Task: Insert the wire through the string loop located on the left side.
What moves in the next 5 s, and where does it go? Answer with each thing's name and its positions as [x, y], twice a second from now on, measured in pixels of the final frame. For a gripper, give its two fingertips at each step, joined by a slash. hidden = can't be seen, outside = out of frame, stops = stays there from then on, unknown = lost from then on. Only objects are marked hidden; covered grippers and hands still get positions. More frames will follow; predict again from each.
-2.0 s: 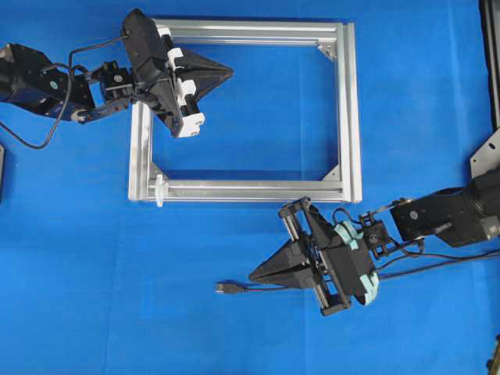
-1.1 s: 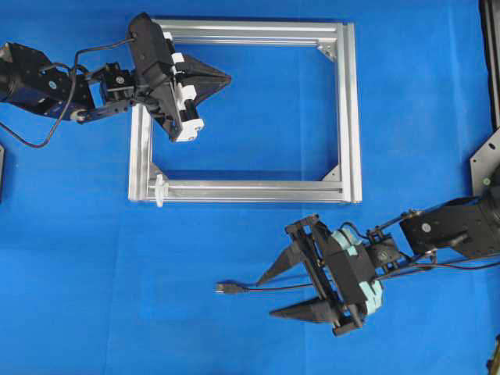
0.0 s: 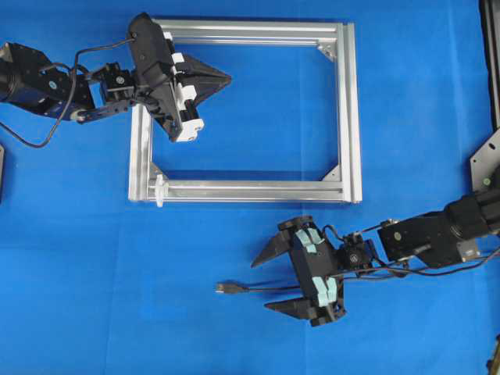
black wire with USB plug: [355, 280] [355, 279] [355, 276] [354, 266] [354, 261] [354, 261] [354, 261] [353, 255] [350, 232] [347, 210] [342, 209]
robot's right gripper: [266, 313]/[255, 266] [262, 303]/[256, 276] [259, 290]/[259, 288] [260, 286]/[260, 284] [260, 280]/[260, 278] [260, 280]/[260, 278] [260, 280]/[260, 278] [260, 280]/[260, 278] [249, 226]/[249, 224] [245, 186]/[245, 184] [232, 189]/[232, 187]

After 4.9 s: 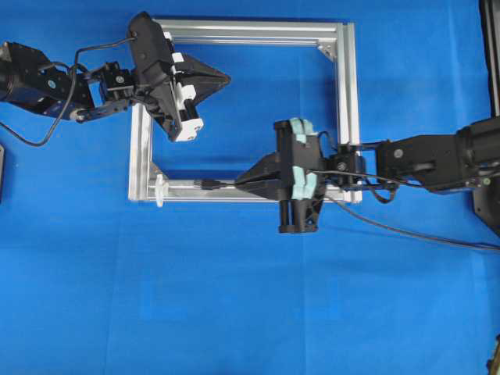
black wire with USB plug: [345, 208] [333, 216] [327, 219] [327, 219] [327, 219] [327, 219] [326, 218] [316, 219] [309, 219] stops
robot's left gripper: [228, 77]/[230, 80] [229, 77]/[230, 80] [229, 77]/[230, 80] [229, 77]/[230, 80] [229, 77]/[230, 80] [229, 77]/[230, 80] [229, 77]/[230, 80] [229, 77]/[230, 80] [229, 77]/[230, 80] [226, 77]/[227, 81] [176, 87]/[177, 91]
robot's right gripper: [237, 187]/[237, 185] [212, 195]/[212, 193] [204, 196]/[204, 194] [204, 196]/[204, 194] [204, 196]/[204, 194] [204, 196]/[204, 194] [204, 196]/[204, 194] [182, 196]/[182, 195] [162, 198]/[162, 196] stops

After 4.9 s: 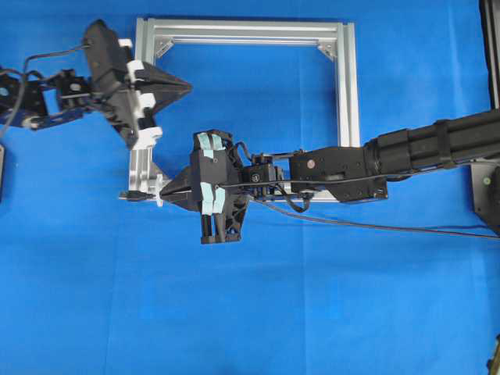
robot's left gripper: [189, 85]/[190, 89] [127, 82]/[129, 85] [130, 96]/[131, 99] [128, 166]/[128, 169] [121, 185]/[120, 188] [123, 176]/[120, 197] [129, 157]/[122, 213] [150, 169]/[145, 220] [152, 170]/[147, 220] [152, 170]/[147, 220] [150, 189]/[149, 200]

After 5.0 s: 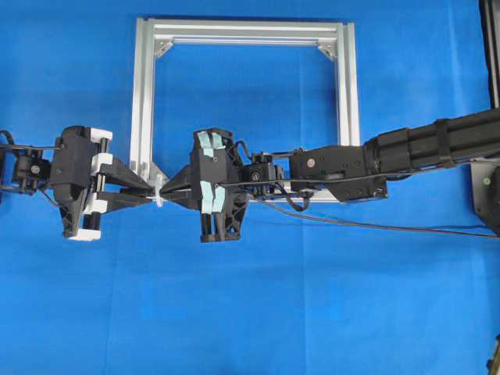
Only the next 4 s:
black wire with USB plug: [308, 219] [308, 219] [308, 219] [300, 217] [280, 216] [272, 216] [274, 215] [278, 213] [281, 211]
robot's left gripper: [150, 189]/[149, 200] [150, 190]/[149, 201] [150, 189]/[149, 200] [139, 187]/[138, 198] [88, 181]/[86, 192] [77, 179]/[75, 191] [80, 166]/[73, 204] [81, 160]/[73, 207] [82, 148]/[71, 199]
robot's right gripper: [160, 196]/[160, 195] [161, 197]/[161, 196] [166, 224]/[167, 177] [167, 228]/[167, 177] [167, 228]/[167, 177] [167, 228]/[167, 177] [167, 228]/[167, 177] [165, 227]/[165, 175] [160, 205]/[163, 148]

